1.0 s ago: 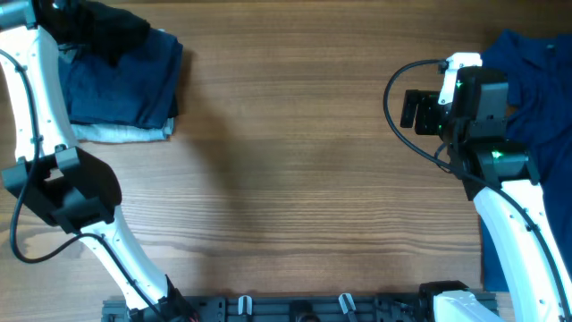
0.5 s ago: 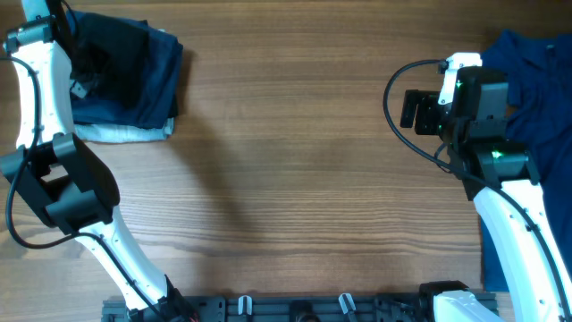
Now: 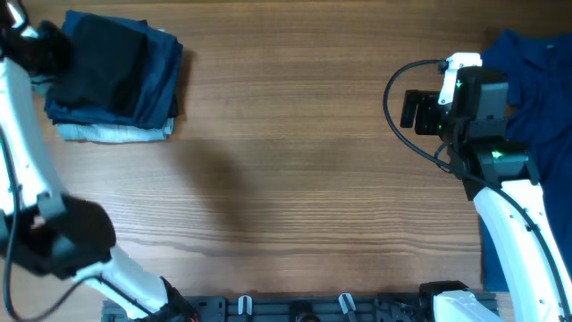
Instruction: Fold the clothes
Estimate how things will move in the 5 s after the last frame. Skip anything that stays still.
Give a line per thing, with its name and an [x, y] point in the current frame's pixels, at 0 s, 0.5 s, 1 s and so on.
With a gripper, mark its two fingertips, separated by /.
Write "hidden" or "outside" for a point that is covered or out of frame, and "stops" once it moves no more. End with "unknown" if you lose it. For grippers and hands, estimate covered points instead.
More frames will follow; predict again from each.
robot's left gripper: [75, 59]/[75, 59] [135, 98]/[135, 98] [100, 33]/[100, 32] [106, 6]/[110, 2] [168, 16]/outside [167, 16]/outside [167, 17]/outside [167, 17]/outside [167, 17]/outside [161, 10]/outside [34, 7]/[103, 3]
robot's right gripper: [409, 96]/[460, 96] [409, 96]/[460, 96] [409, 96]/[460, 96] [409, 96]/[460, 96] [409, 96]/[460, 96] [409, 96]/[460, 96] [433, 142]/[490, 145] [405, 165]/[453, 163] stops

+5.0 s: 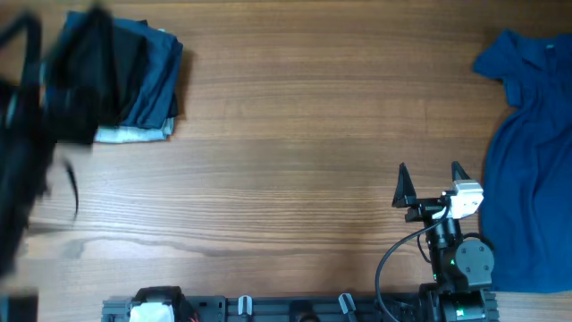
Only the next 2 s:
robot's left gripper: [34, 7]/[103, 3] [140, 173]/[185, 168] [143, 169]/[184, 163] [148, 172]/[192, 168] [146, 170]/[194, 170]

